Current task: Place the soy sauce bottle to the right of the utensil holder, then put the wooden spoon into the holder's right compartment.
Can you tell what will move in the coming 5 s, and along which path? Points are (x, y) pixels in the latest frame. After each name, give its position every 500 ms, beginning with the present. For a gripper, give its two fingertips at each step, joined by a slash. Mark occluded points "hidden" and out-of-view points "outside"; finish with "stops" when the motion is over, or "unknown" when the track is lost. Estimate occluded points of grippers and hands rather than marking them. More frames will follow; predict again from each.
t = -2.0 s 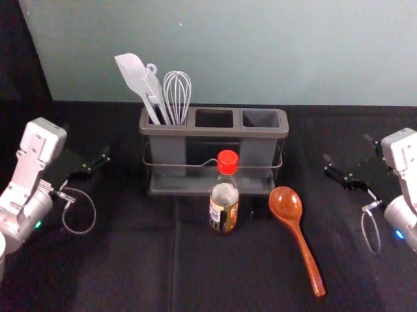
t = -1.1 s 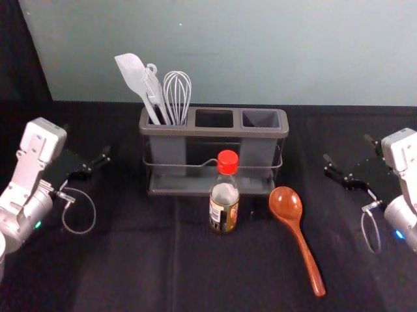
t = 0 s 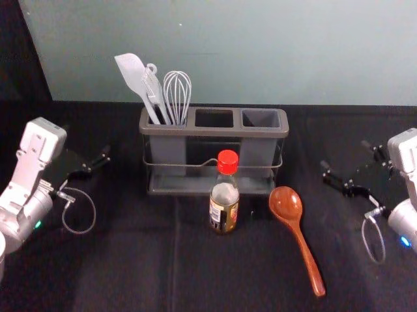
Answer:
robot's right gripper: (323, 167)/(361, 147) (291, 199)/(325, 178) (279, 207)/(312, 185) (279, 207)/(312, 185) (277, 214)/(309, 194) (275, 214)/(307, 193) (270, 210)/(301, 191) (265, 211)/(295, 191) (264, 212)/(294, 192) stops

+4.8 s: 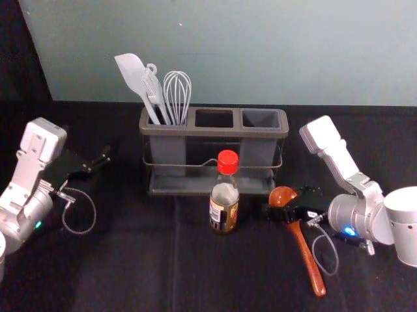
wooden spoon: (297, 235) (300, 237) (305, 237) (308, 200) (309, 181) (310, 162) (310, 157) (306, 147) (290, 106) (278, 81) (266, 57)
robot's right gripper: (265, 210)/(290, 194) (269, 209)/(294, 192) (271, 206)/(297, 186) (277, 168)/(306, 145) (282, 133)/(318, 103) (281, 130)/(318, 99) (281, 130)/(318, 99) (278, 123)/(316, 92) (257, 71)/(292, 38) (242, 31)/outside (234, 22)/outside

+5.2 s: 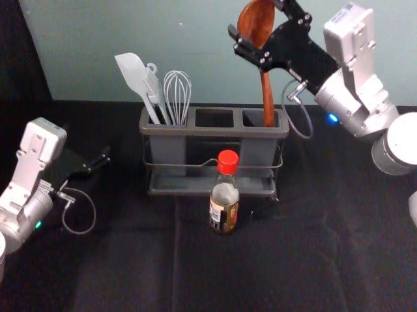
wooden spoon: (261, 58) (258, 89) (258, 108) (258, 116) (256, 121) stops
robot's right gripper: (231, 33)/outside (228, 64)/(258, 33) (231, 83)/(260, 54) (233, 88)/(262, 60) (235, 88)/(270, 56) (235, 87)/(270, 55) (240, 88)/(276, 54) (255, 102)/(293, 66) (249, 126)/(286, 89) (232, 141)/(267, 104) (220, 146)/(254, 117)

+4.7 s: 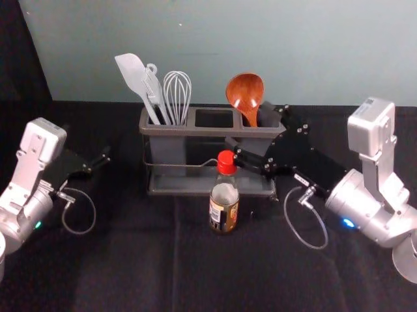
soy sauce bottle with red cap: (225, 194) (225, 194) (225, 194) (225, 194) (225, 194) (225, 194) (225, 194) (225, 192) (256, 181) (294, 171) (315, 160)
robot's right gripper: (227, 143)/(263, 109) (214, 151)/(248, 122) (204, 161)/(237, 133) (200, 166)/(233, 138) (200, 169)/(232, 142) (199, 171)/(230, 144) (201, 169)/(228, 146) (209, 164)/(221, 153) (242, 144)/(256, 133) (285, 139)/(300, 129) (312, 125)/(326, 117)

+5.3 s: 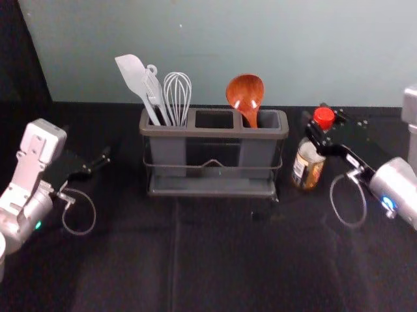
soy sauce bottle with red cap: (313, 150) (304, 145) (300, 147) (299, 150) stops
robot's right gripper: (304, 116)/(318, 109) (295, 112)/(310, 106) (292, 115)/(306, 109) (288, 118)/(306, 110) (286, 108)/(322, 93) (288, 106)/(325, 90) (307, 102)/(347, 87) (320, 140)/(361, 122) (323, 175)/(364, 155) (332, 161)/(375, 143) (332, 161)/(375, 143)

